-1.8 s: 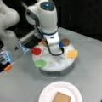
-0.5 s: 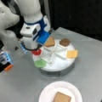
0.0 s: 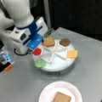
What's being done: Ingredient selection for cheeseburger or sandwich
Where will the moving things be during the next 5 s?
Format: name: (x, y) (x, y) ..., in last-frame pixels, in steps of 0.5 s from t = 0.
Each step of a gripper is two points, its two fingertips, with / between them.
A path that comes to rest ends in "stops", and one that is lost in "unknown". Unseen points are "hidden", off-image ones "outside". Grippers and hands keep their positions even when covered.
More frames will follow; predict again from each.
gripper: (32, 52)/(42, 43) (31, 57)/(41, 47) (33, 59)/(42, 47) (33, 59)/(40, 47) (32, 61)/(38, 49) (31, 65)/(36, 52) (30, 71)/(33, 58) (31, 71)/(32, 59) (33, 69)/(33, 58) (37, 68)/(37, 57) (38, 68)/(38, 57)

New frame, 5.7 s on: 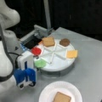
green lettuce leaf: (40, 63) (40, 63) (40, 63) (41, 63) (41, 62) (40, 62) (38, 62) (35, 61) (36, 61) (43, 65) (50, 73)
gripper: (38, 68)/(38, 57) (38, 68)/(38, 57) (38, 67)/(38, 58) (38, 64)/(38, 61) (39, 64)/(39, 64) (39, 64)/(39, 63) (35, 64)/(35, 64) (32, 64)/(32, 64) (32, 64)/(32, 63) (39, 67)/(39, 67) (47, 78)/(47, 77)

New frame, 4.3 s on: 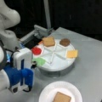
green lettuce leaf: (39, 62) (48, 71) (53, 77) (57, 83) (59, 89) (61, 95) (62, 100) (61, 100) (62, 100) (63, 100) (63, 100)
gripper: (36, 64)/(36, 64) (45, 74)/(45, 73) (50, 81)/(50, 80) (55, 86)/(55, 85) (57, 91)/(57, 91) (58, 97)/(59, 96) outside/(59, 100) outside outside outside outside

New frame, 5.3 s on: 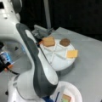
green lettuce leaf: (63, 100) (64, 100) (64, 100) (64, 100) (64, 100) (64, 100) (64, 99) (64, 98) stops
gripper: outside outside outside/(62, 100) outside/(61, 100) outside/(61, 100) outside/(61, 100) outside/(62, 98) outside/(62, 93) (52, 98)/(58, 82) (46, 75)/(55, 63) (43, 58)/(54, 50)

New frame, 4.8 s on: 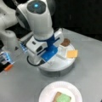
gripper: (44, 61)/(55, 52) (42, 56)/(53, 49) (48, 51)/(57, 43) (50, 51)/(58, 44) (50, 53)/(58, 45) (49, 55)/(57, 48) (49, 55)/(57, 48) (50, 56)/(58, 49) (50, 56)/(58, 49) (50, 56)/(58, 49) (49, 56)/(57, 49)

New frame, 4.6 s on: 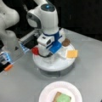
red tomato slice: (37, 51) (37, 51) (37, 51) (37, 51) (37, 51) (36, 52) (36, 53) (36, 54) (36, 56) (36, 58) (38, 61)
brown bread slice: hidden hidden hidden hidden hidden hidden (46, 42) (44, 43) (42, 44) (40, 46) (38, 48)
brown burger patty: (65, 42) (65, 42) (65, 42) (65, 42) (65, 42) (64, 42) (63, 41) (61, 41) (59, 40) (56, 40) hidden
yellow cheese slice: (72, 54) (72, 54) (72, 54) (72, 54) (72, 54) (72, 53) (72, 52) (72, 51) (71, 49) (70, 47) (68, 44)
gripper: (50, 56)/(58, 49) (49, 57)/(57, 50) (49, 57)/(57, 50) (50, 57)/(57, 50) (50, 57)/(57, 49) (51, 57)/(56, 49) (51, 58)/(56, 49) (52, 58)/(55, 49) (52, 58)/(55, 49) (54, 58)/(54, 49) (56, 58)/(53, 49)

